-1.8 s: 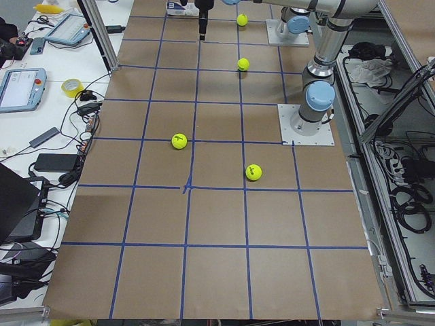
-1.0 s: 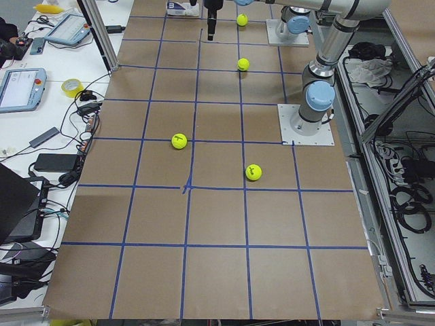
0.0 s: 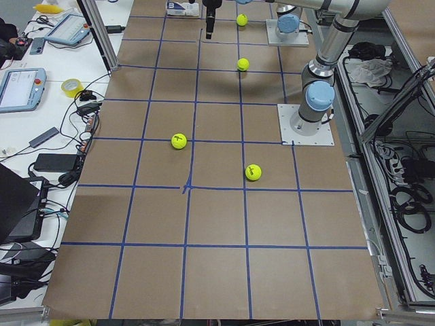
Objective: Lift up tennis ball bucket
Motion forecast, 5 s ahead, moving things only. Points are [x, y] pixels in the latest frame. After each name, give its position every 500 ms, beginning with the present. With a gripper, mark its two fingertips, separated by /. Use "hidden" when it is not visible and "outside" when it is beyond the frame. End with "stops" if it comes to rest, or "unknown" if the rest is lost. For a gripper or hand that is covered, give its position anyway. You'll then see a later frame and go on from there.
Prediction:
tennis ball can: [183, 9] [183, 9] [183, 9] [182, 8] [181, 7] [179, 5] [177, 7] [176, 26] [175, 44] [180, 57] [184, 68]
left gripper: [192, 3]/[192, 1] [192, 6]/[192, 3] [193, 9]/[192, 5] [191, 11]/[190, 6] [183, 10]/[183, 5] [176, 9]/[176, 3] [169, 12]/[170, 7] [165, 29]/[173, 30] [161, 47]/[175, 52] [169, 62]/[184, 64] [176, 72]/[192, 73]
right gripper: [208, 39]/[209, 33] [208, 41]/[210, 36] [208, 44]/[210, 39] [208, 47]/[210, 41] [206, 50]/[208, 44] [204, 52]/[205, 47] [203, 54]/[204, 49] [203, 53]/[204, 48] [204, 52]/[205, 47] [204, 56]/[205, 50] [204, 58]/[204, 52]

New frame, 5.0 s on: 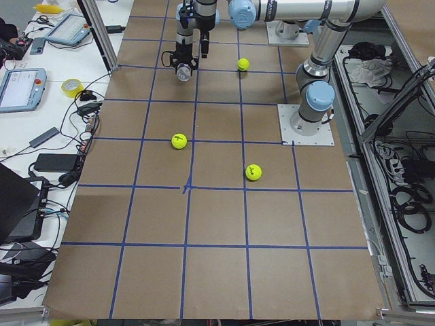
tennis ball can: [184, 67] [186, 72] [188, 76] hidden hidden hidden hidden [187, 73] [185, 68] [181, 60] [178, 57]
right gripper: [204, 58]/[205, 52] [203, 59]/[204, 54] [202, 60]/[202, 55] [197, 64]/[198, 59] [192, 72]/[192, 65] [187, 79]/[187, 72] [185, 84]/[185, 77] [186, 84]/[186, 78] [184, 76]/[184, 73] [180, 63]/[180, 59] [178, 53]/[178, 50]

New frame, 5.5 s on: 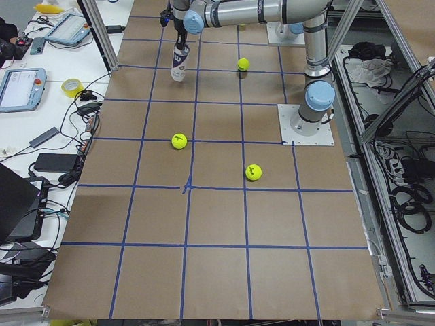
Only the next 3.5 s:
right gripper: [181, 50]/[181, 47] [181, 51]/[181, 47] [181, 50]/[181, 46] [182, 47]/[182, 42] [182, 44]/[182, 38] [187, 42]/[187, 36] [193, 40]/[194, 34] [198, 38]/[200, 32]

